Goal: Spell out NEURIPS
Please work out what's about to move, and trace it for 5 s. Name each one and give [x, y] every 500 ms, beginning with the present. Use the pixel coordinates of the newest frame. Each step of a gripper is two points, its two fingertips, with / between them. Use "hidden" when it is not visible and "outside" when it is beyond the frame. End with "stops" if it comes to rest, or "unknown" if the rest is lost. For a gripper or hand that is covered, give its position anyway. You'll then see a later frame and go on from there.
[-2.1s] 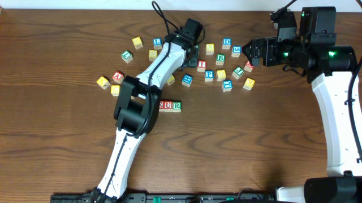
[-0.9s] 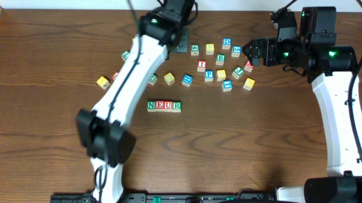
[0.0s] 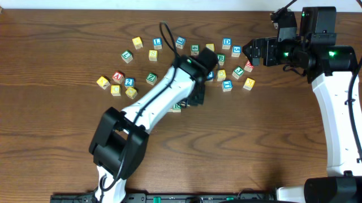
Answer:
robot's left gripper: [183, 99]/[190, 100] [185, 109]/[192, 110] [187, 107]/[193, 108] [187, 104]/[193, 105] [186, 105]/[192, 105] [185, 105]/[193, 105] [184, 103]/[194, 104] [186, 94]/[198, 96] [197, 101]/[203, 103] stops

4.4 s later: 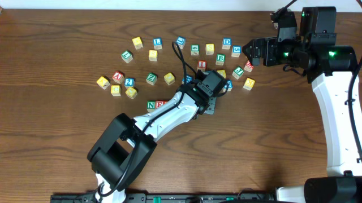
robot's left gripper: [198, 101]/[204, 102] [199, 101]/[205, 102] [197, 101]/[201, 102] [195, 103]/[200, 103] [193, 103]/[197, 103] [191, 103]/[193, 103] [189, 101]/[197, 102] [182, 86]/[189, 86] [178, 89]/[180, 89] [179, 93]/[180, 93] [179, 96]/[180, 96]

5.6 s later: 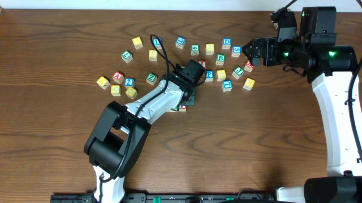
robot's left gripper: [179, 96]/[180, 96] [174, 85]/[176, 85] [158, 66]/[165, 67] [121, 63]/[134, 62] [111, 65]/[124, 63] [97, 65]/[110, 63] [96, 66]/[109, 64] [92, 66]/[105, 64] stops
robot's right gripper: [244, 49]/[271, 45] [244, 49]/[271, 45] [244, 49]/[271, 45] [244, 49]/[271, 45] [241, 40]/[268, 36] [200, 60]/[226, 55] [194, 59]/[218, 55] [195, 68]/[212, 66] [200, 73]/[212, 72] [200, 73]/[213, 72] [203, 75]/[213, 75]

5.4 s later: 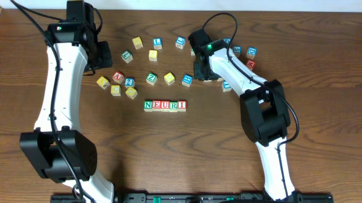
blue P block: [208, 76] [208, 87] [202, 98] [197, 104] stops
robot's right gripper: [206, 76]/[211, 75] [206, 83]/[210, 83] [197, 101]/[201, 100] [195, 101]/[199, 101] [189, 106]/[195, 105] [188, 107]/[198, 105] [191, 104]/[203, 102] [190, 99]/[202, 98] [209, 86]/[222, 86] [207, 98]/[217, 98] [203, 102]/[212, 103]

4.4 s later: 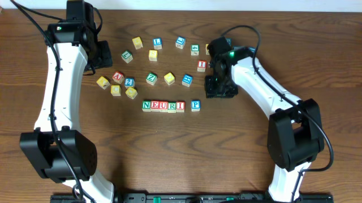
blue P block: [196, 105] [196, 105] [196, 105] [193, 106] [190, 106] stops
robot's left gripper: [91, 65]/[105, 63] [91, 65]/[105, 63] [91, 65]/[105, 63] [91, 65]/[105, 63] [91, 65]/[105, 63] [91, 65]/[105, 63] [91, 65]/[105, 63] [91, 65]/[105, 63] [91, 65]/[105, 63] [90, 61]/[104, 58] [75, 54]/[104, 49]
robot's right gripper: [208, 96]/[218, 96] [203, 101]/[213, 102] [202, 104]/[211, 106] [199, 105]/[208, 107] [195, 105]/[204, 107] [194, 105]/[204, 107] [195, 108]/[206, 110] [194, 109]/[204, 111] [200, 106]/[210, 108] [199, 77]/[211, 77] [196, 47]/[211, 47]

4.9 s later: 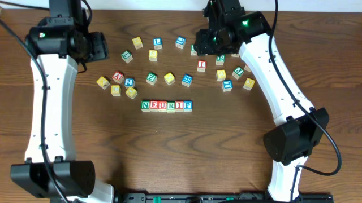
robot's right gripper: [196, 47]/[210, 47] [201, 49]/[216, 48] [206, 46]/[222, 47] [189, 43]/[205, 43] [182, 49]/[198, 48] [195, 44]/[211, 45] [207, 42]/[224, 44] [188, 45]/[203, 46] [193, 38]/[209, 38] [206, 31]/[219, 31] [205, 34]/[218, 33]

